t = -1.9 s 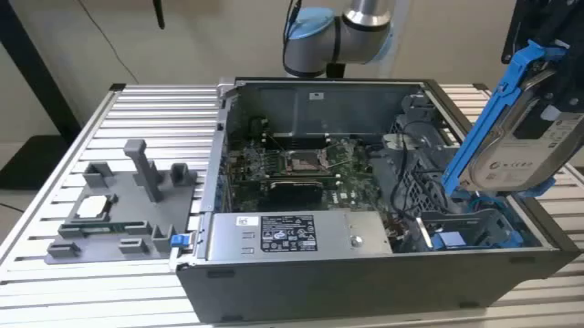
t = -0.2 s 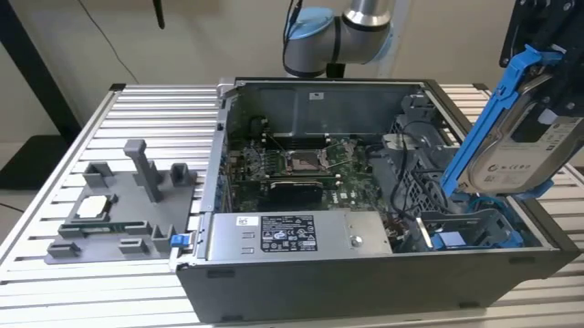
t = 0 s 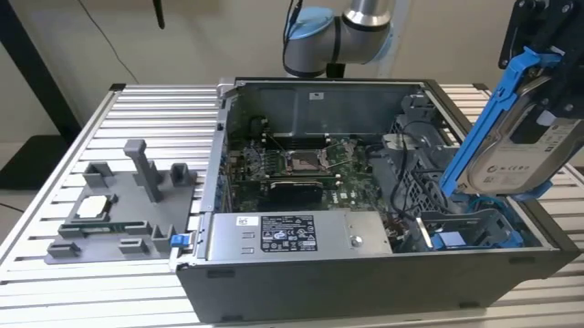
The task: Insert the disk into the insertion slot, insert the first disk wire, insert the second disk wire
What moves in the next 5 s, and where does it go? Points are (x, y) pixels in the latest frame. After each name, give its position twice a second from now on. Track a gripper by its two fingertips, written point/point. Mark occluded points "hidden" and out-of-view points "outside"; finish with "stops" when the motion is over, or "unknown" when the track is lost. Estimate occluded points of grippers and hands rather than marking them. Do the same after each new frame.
hard disk in blue caddy: (521, 131) (517, 136) (512, 142) (506, 149) (501, 155) (497, 159) (495, 161) (493, 162) (492, 163) (491, 164) (488, 168)
gripper: (511, 132)/(511, 132) (508, 137)/(508, 137) (503, 143)/(503, 143) (499, 149)/(499, 149) (495, 156)/(495, 156) (492, 161)/(492, 161) (491, 162)/(491, 162) (491, 162)/(491, 162) (490, 164)/(490, 164) (488, 166)/(488, 166) (486, 168)/(486, 168)

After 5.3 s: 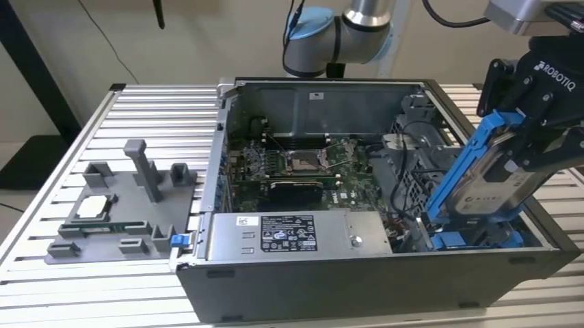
hard disk in blue caddy: (487, 169) (484, 173) (482, 176) (481, 178) (480, 179) (478, 180) (479, 180) (480, 180) (480, 183) (477, 185) (474, 187)
gripper: (486, 170)/(486, 170) (484, 174)/(484, 174) (482, 178)/(482, 178) (479, 181)/(479, 181) (478, 182)/(478, 182) (478, 183)/(478, 183) (480, 180)/(480, 180) (482, 181)/(482, 181) (483, 185)/(483, 185) (481, 187)/(481, 187) (476, 189)/(476, 189)

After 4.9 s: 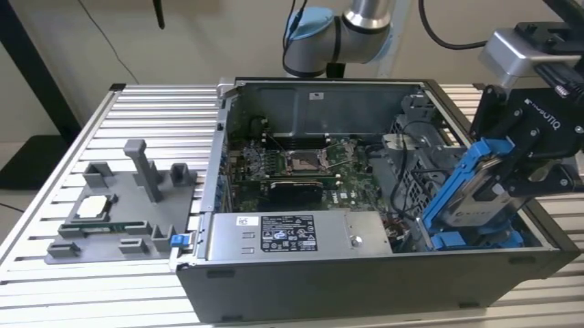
hard disk in blue caddy: (474, 187) (472, 190) (470, 194) (468, 199) (466, 207) (464, 216) (463, 224) (462, 230) stops
gripper: (477, 188)/(477, 188) (472, 192)/(472, 192) (468, 197)/(468, 197) (467, 198)/(467, 198) (457, 164)/(492, 225) (459, 161)/(494, 222) (460, 152)/(496, 212) (455, 144)/(489, 201) (447, 140)/(479, 194) stops

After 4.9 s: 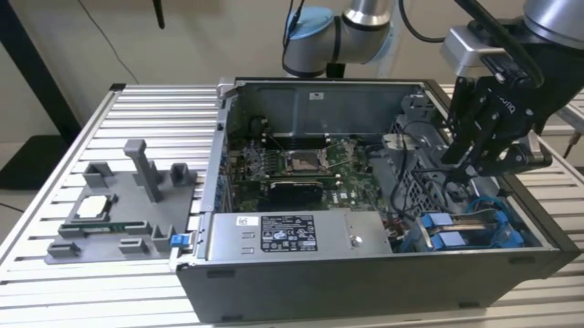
gripper: (444, 140)/(475, 194) (444, 141)/(476, 195) (444, 144)/(476, 198) (442, 144)/(474, 198) (452, 175)/(452, 175) (453, 175)/(453, 175) (453, 175)/(453, 175) (453, 175)/(453, 175) (454, 175)/(454, 175) (457, 175)/(457, 175) (461, 176)/(461, 176)

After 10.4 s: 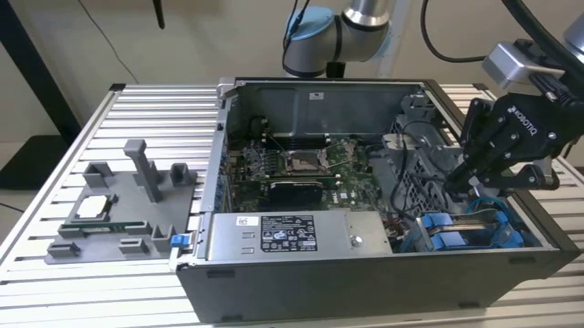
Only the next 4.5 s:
black disk cable: (433, 179) (433, 179) (433, 180) (433, 180) (434, 181) (437, 181) (443, 178) (447, 178) (452, 179) (458, 179)
gripper: (456, 187)/(456, 187) (455, 188)/(455, 188) (455, 188)/(455, 188) (455, 190)/(455, 190) (457, 192)/(457, 192) (463, 195)/(463, 195) (471, 199)/(471, 199) (477, 203)/(477, 203) (481, 206)/(481, 206) (484, 207)/(484, 207)

